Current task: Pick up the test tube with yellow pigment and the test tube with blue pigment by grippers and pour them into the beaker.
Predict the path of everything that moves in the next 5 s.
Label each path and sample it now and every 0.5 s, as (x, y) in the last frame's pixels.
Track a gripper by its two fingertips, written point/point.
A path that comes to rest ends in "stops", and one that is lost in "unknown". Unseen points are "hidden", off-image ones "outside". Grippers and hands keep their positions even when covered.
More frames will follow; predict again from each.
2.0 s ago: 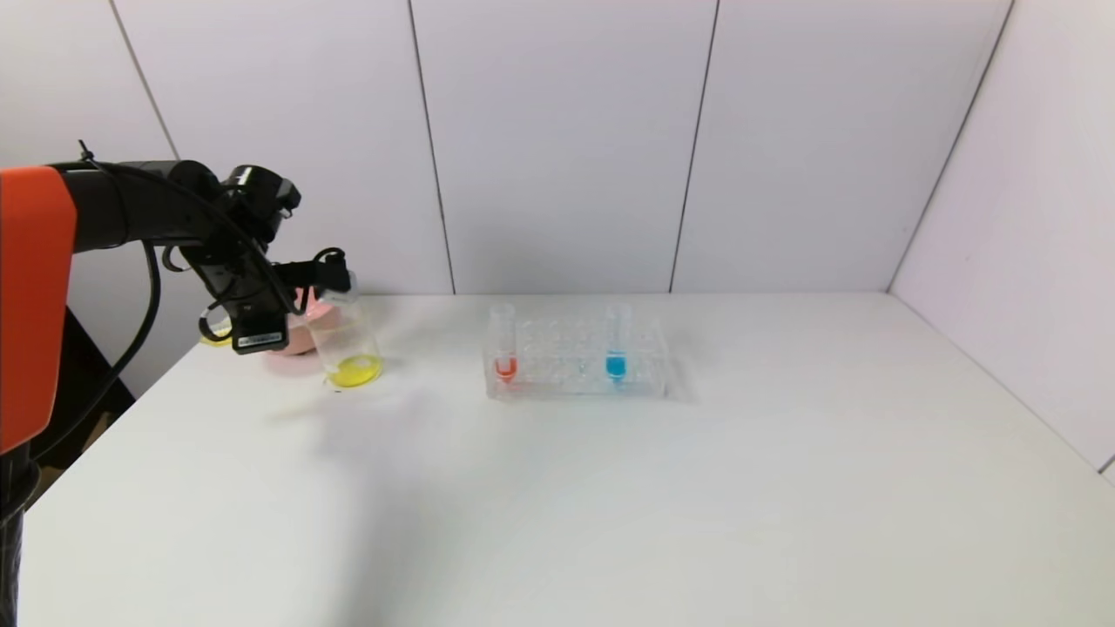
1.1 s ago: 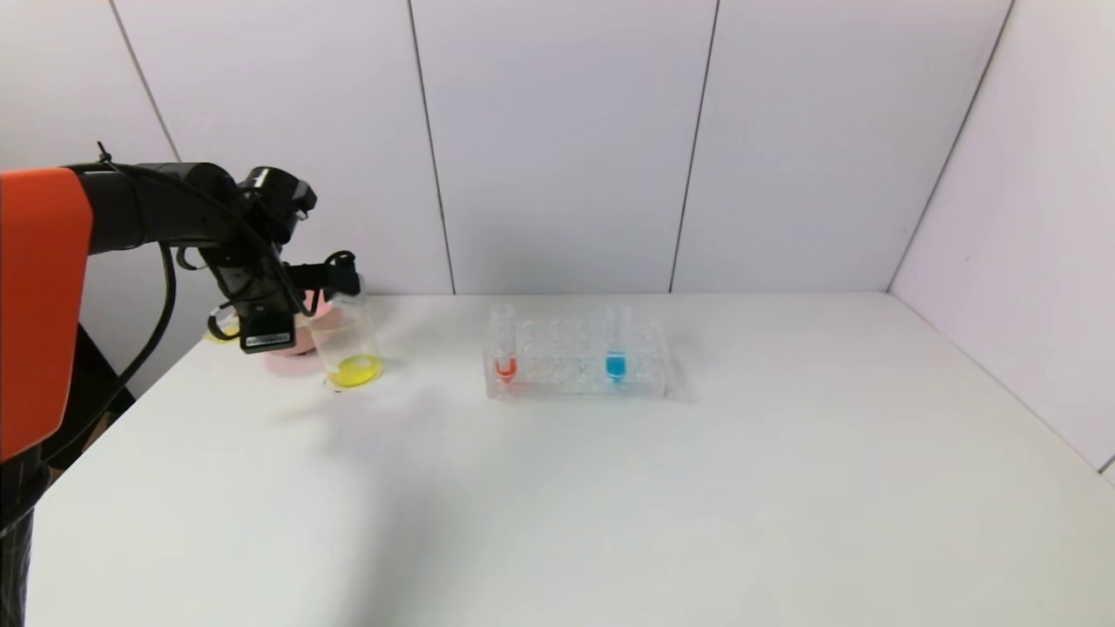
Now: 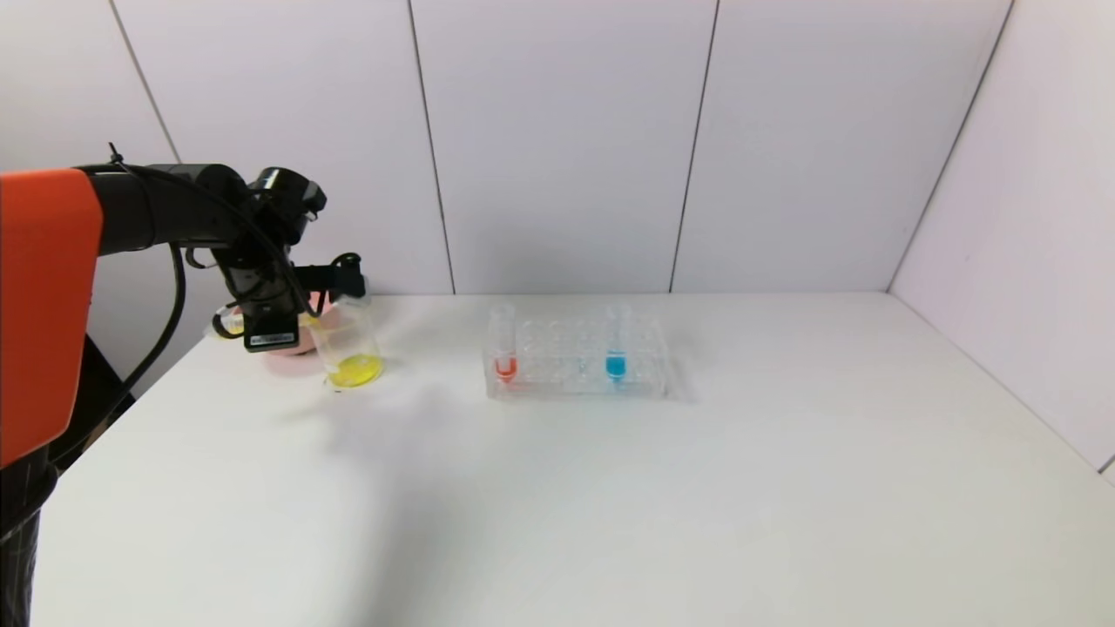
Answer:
test tube with yellow pigment: (270, 319) (270, 319) (272, 319) (273, 319) (275, 319) (274, 319) (274, 319) (274, 319) (273, 318) (269, 312) (257, 285)
robot's left gripper: (281, 311)/(283, 331) (281, 311)/(283, 330) (282, 311)/(284, 330) (278, 311)/(281, 330) (280, 308)/(282, 327) (279, 307)/(282, 326) (277, 306)/(279, 326) (277, 306)/(278, 326) (275, 307)/(277, 327) (273, 300)/(275, 320) (284, 277)/(292, 293)

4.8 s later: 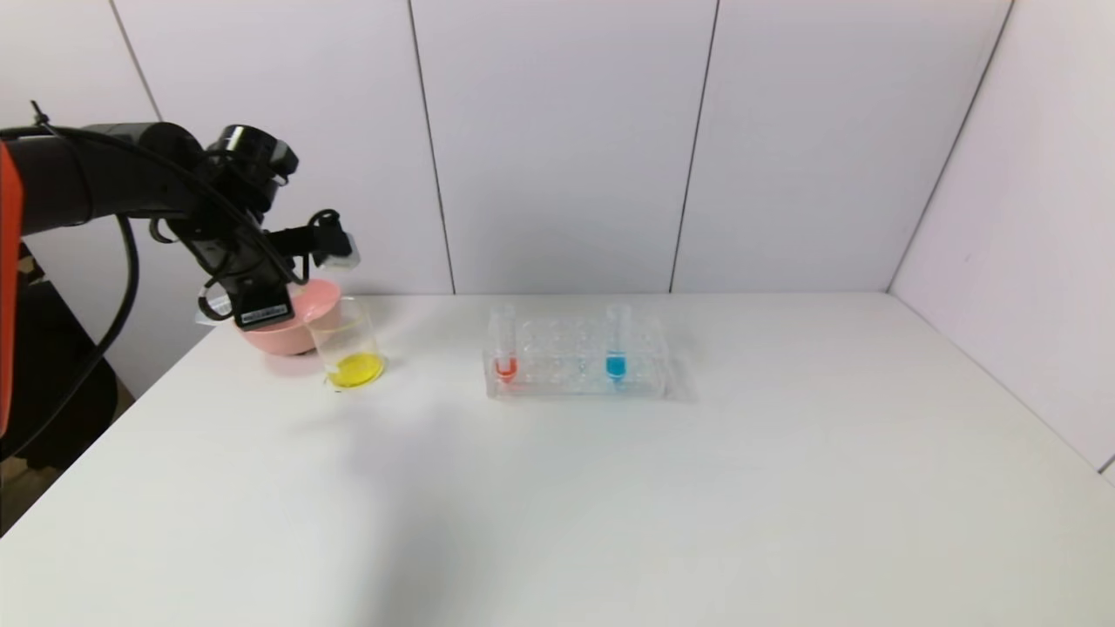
test tube with yellow pigment: (260, 298) (253, 265) (247, 266) (249, 278) (268, 310) (279, 324) (280, 324) (281, 324) (281, 324) hidden hidden
robot's left gripper: (272, 285)/(279, 304) (288, 251)/(296, 264) (260, 219)/(266, 230) (278, 259)/(285, 267) (296, 293)/(302, 302) (287, 276)/(305, 300) (232, 189)/(277, 214) (131, 67)/(241, 90) outside (387, 111)/(540, 108) (535, 229)/(649, 213)

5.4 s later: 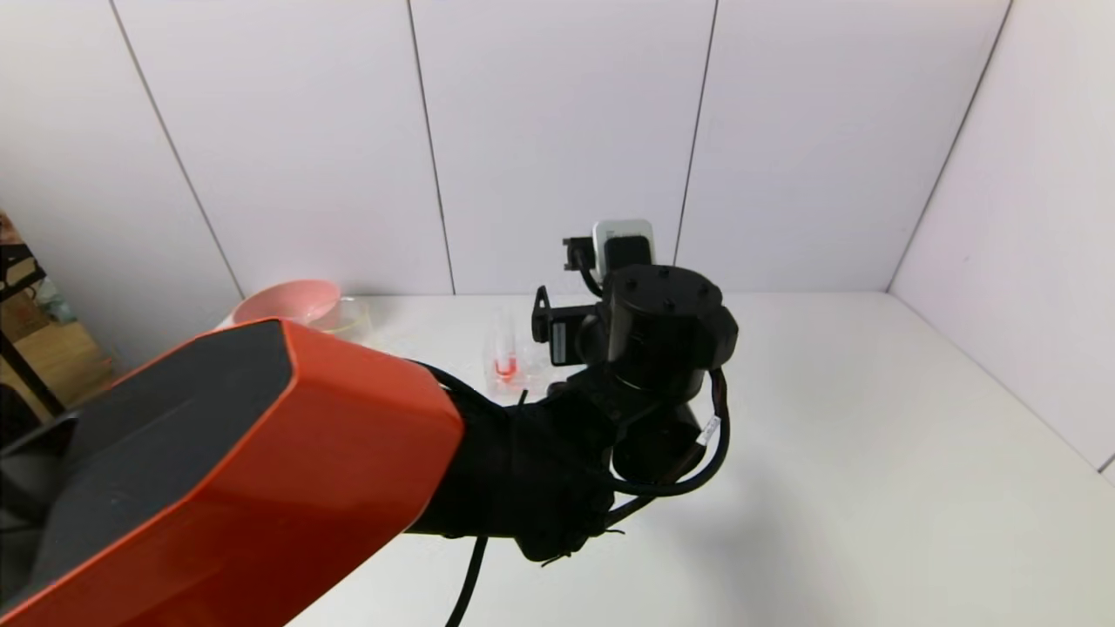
robot's left gripper: (558, 292)/(654, 280) (552, 327)/(633, 319) (555, 332)/(631, 324) (564, 331)/(637, 323) (561, 328)/(632, 318) (584, 329)/(620, 324) (594, 328)/(611, 327) (593, 328)/(610, 327) (594, 318)/(611, 317) (598, 288)/(617, 286) (604, 255)/(625, 252)

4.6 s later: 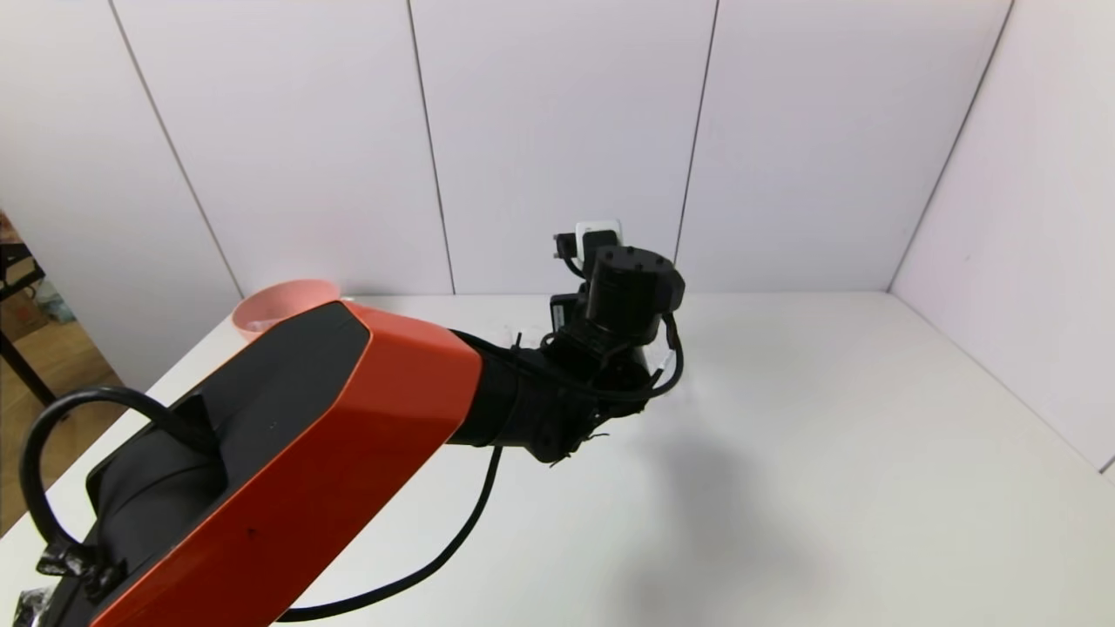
test tube with blue pigment: hidden hidden (544, 237) (446, 223) (328, 218) (280, 224) (265, 232) (249, 240) (216, 233) (217, 228) (225, 225)
robot's left gripper: (600, 281)/(619, 279) (605, 248)/(626, 246) (559, 222)/(583, 219) (424, 199)/(447, 195) (302, 195)/(324, 189) (243, 200)/(264, 195) (231, 215)/(251, 216) (246, 221)/(264, 226) (222, 211)/(237, 222) (226, 207)/(240, 219) (238, 201)/(249, 216)

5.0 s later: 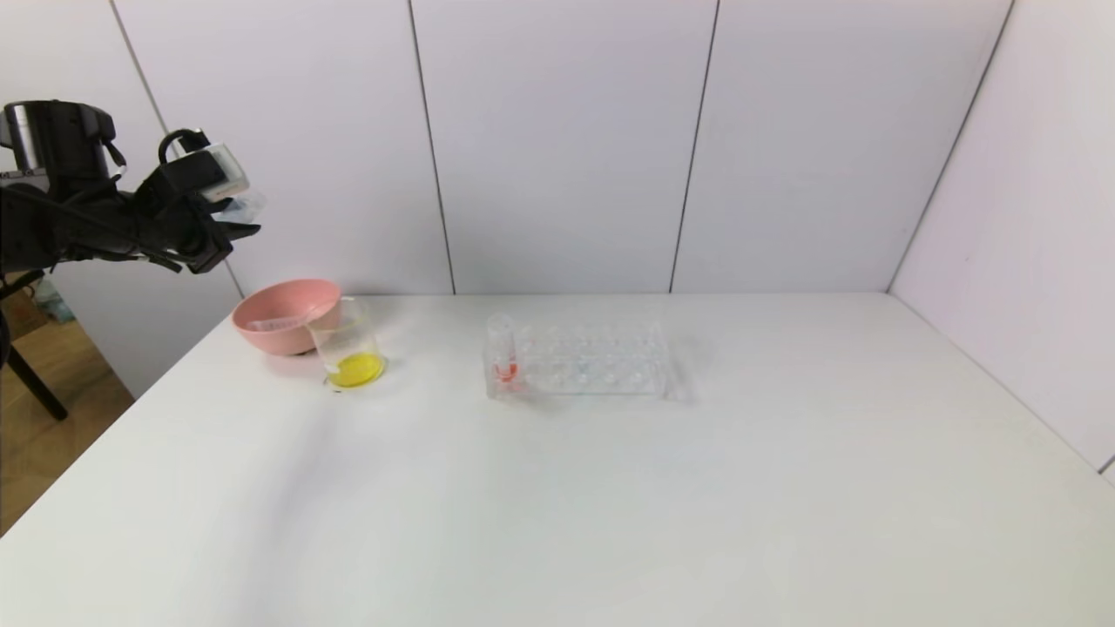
test tube with blue pigment: (225, 225) (235, 231) (246, 231) (254, 228) (258, 226) (261, 227) (275, 230) (284, 234) (281, 244) (272, 252) (265, 260)
robot's left gripper: (238, 201)/(249, 216) (252, 208)/(261, 224) (256, 210)/(265, 226) (271, 207)/(280, 222) (277, 204)/(286, 220) (277, 203)/(286, 219) (293, 207)/(302, 223) (305, 213)/(313, 228) (303, 226)/(309, 242) (288, 233)/(291, 250) (289, 245)/(292, 261)

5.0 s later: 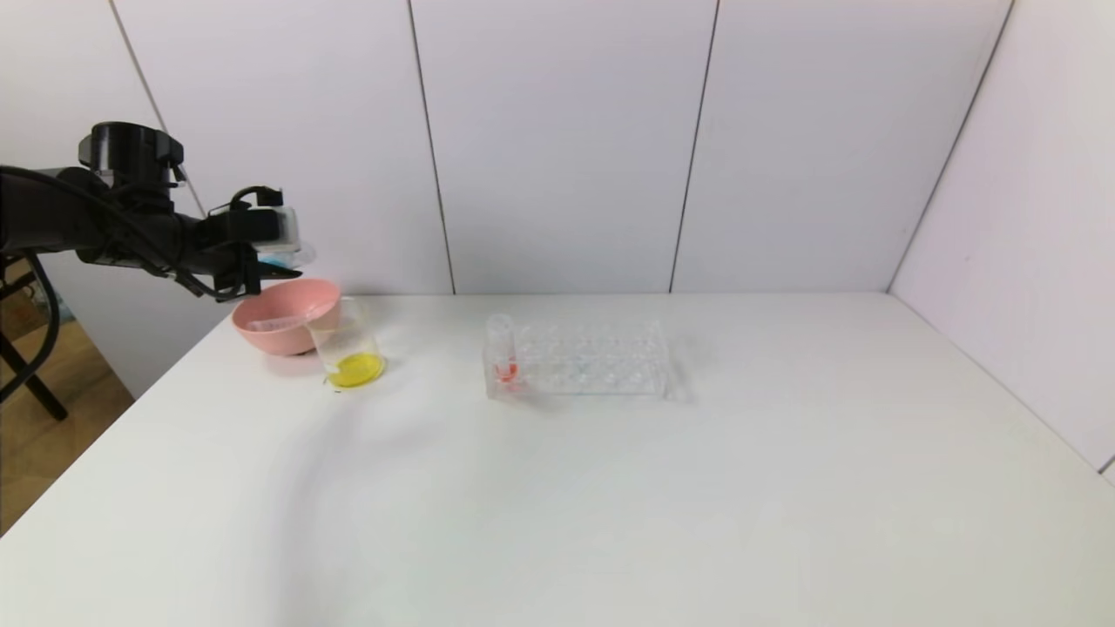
test tube with blue pigment: (265, 260) (259, 270) (256, 277) (259, 280) (261, 282) (267, 285) (270, 287) (271, 290) (274, 293) stops
robot's left gripper: (289, 245)/(292, 261) (285, 259)/(286, 275) (283, 268)/(283, 284) (277, 267)/(277, 283) (284, 269)/(284, 286) (288, 272)/(287, 288) (292, 276)/(291, 292) (293, 281)/(292, 297) stops

